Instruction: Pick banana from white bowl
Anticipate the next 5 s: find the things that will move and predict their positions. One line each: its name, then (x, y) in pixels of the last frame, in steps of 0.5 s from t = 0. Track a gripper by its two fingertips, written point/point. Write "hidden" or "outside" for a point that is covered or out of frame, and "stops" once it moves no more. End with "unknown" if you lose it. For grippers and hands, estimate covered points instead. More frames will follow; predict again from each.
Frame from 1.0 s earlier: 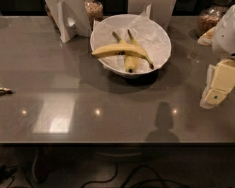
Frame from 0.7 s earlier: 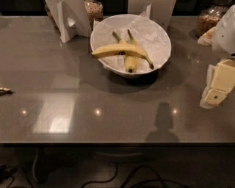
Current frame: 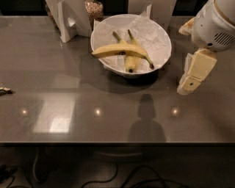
white robot gripper with cream fingers: (182, 92)/(180, 31) (161, 80)/(163, 23) (143, 71)/(149, 18) (142, 69)/(148, 16) (136, 65)/(143, 20) (129, 60)/(136, 27) (125, 60)/(131, 31) (122, 60)/(128, 34) (120, 58)/(125, 37) (121, 59)/(126, 39) (121, 59)/(126, 40)

